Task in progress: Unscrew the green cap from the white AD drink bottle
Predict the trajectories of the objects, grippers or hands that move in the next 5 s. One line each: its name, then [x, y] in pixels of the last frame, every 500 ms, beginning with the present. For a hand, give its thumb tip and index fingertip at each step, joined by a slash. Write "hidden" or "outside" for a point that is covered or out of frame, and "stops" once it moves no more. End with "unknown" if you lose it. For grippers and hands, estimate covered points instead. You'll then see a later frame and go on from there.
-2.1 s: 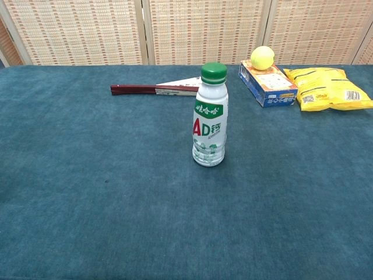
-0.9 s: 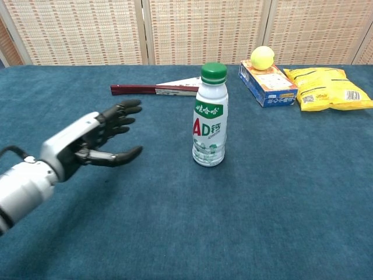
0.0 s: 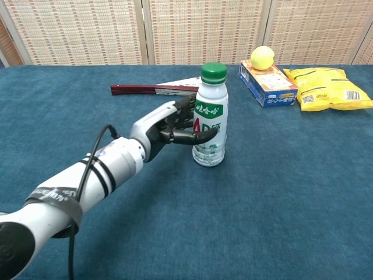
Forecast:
white AD drink bottle: [210, 119] [220, 119] [222, 124] [214, 127] [216, 132] [217, 132] [220, 132] [223, 133] [226, 134] [221, 132] [221, 134]
green bottle cap: [214, 71] [233, 73] [237, 79] [217, 77] [224, 86] [226, 83] [230, 83] [235, 83] [235, 85] [229, 83] [230, 83]
left hand: [216, 130]/[207, 96] [236, 128]/[224, 98] [235, 134]/[224, 108] [229, 133]/[217, 117] [233, 142]/[220, 125] [233, 151]/[222, 133] [234, 153]/[224, 134] [238, 155]/[227, 135] [241, 155]/[229, 135] [237, 154]/[225, 134] [237, 156]/[225, 136]
right hand: outside outside outside outside [372, 38]/[334, 23] [314, 68]/[270, 48] [297, 92]/[255, 75] [280, 95]/[243, 78] [264, 97]/[227, 77] [261, 75]/[218, 44] [276, 72]/[236, 52]

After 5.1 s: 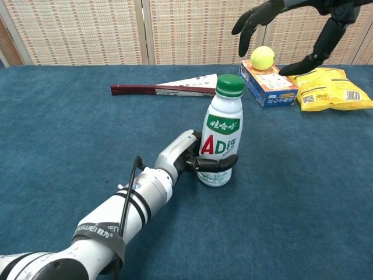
white AD drink bottle: [221, 134] [220, 135] [221, 138] [222, 140] stops
green bottle cap: [230, 83] [227, 84] [229, 87] [231, 90] [236, 91] [238, 95] [237, 91] [239, 92] [239, 93] [238, 92] [241, 93]
left hand: [237, 156]/[226, 136] [237, 157]/[225, 138] [237, 162]/[225, 141] [238, 165]/[226, 143] [239, 167]/[227, 144] [241, 169]/[228, 145] [239, 166]/[226, 143] stops
right hand: [280, 73]/[241, 55] [282, 84]/[247, 68] [276, 84]/[247, 73] [271, 83]/[254, 81] [260, 86]/[250, 84] [244, 87]/[235, 85] [235, 100]/[224, 97] [243, 86]/[232, 82] [255, 83]/[245, 78] [258, 92]/[251, 87] [247, 91]/[241, 85]

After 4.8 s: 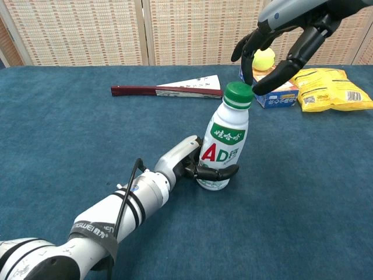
white AD drink bottle: [224, 140] [226, 141] [225, 141] [225, 140] [224, 139] [222, 138] [222, 138] [222, 138] [222, 138] [205, 134] [175, 123]
green bottle cap: [239, 92] [244, 95] [242, 94] [242, 94] [241, 93] [238, 91] [238, 91] [241, 86] [249, 68] [314, 22] [371, 79]
left hand: [238, 167]/[226, 143] [239, 167]/[226, 143] [238, 167]/[226, 143] [237, 167]/[226, 143] [237, 166]/[225, 142] [235, 165]/[224, 141] [235, 165]/[224, 141] [235, 165]/[224, 141] [235, 166]/[224, 141] [220, 160]/[209, 138] [192, 148]/[184, 129]
right hand: [254, 91]/[248, 85] [237, 92]/[231, 85] [237, 78]/[220, 59] [274, 86]/[243, 69] [280, 100]/[233, 79] [268, 105]/[231, 84] [258, 103]/[229, 84] [251, 99]/[229, 82] [258, 82]/[237, 64] [319, 39]/[298, 17] [372, 94]/[357, 76]

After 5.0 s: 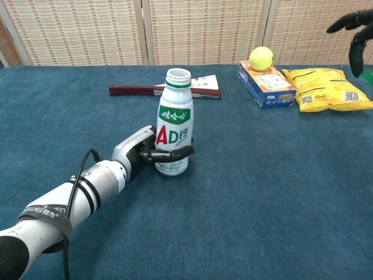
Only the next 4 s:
white AD drink bottle: [175, 123] [176, 126] [178, 129] [185, 129] [184, 118] [173, 128] [182, 149] [186, 153] [186, 153]
green bottle cap: [371, 79] [364, 148] [363, 180] [364, 184] stops
left hand: [192, 148]/[184, 129] [193, 152]/[185, 133] [196, 155]/[187, 135] [202, 157]/[191, 136] [200, 148]/[188, 121] [170, 152]/[171, 105] [165, 163]/[177, 112] [140, 147]/[154, 90] [33, 154]/[59, 83]
right hand: [372, 94]/[357, 76] [364, 113]/[323, 68] [368, 117]/[318, 59] [372, 113]/[327, 54] [372, 111]/[337, 53] [372, 114]/[339, 56] [372, 114]/[342, 55] [372, 104]/[352, 45] outside

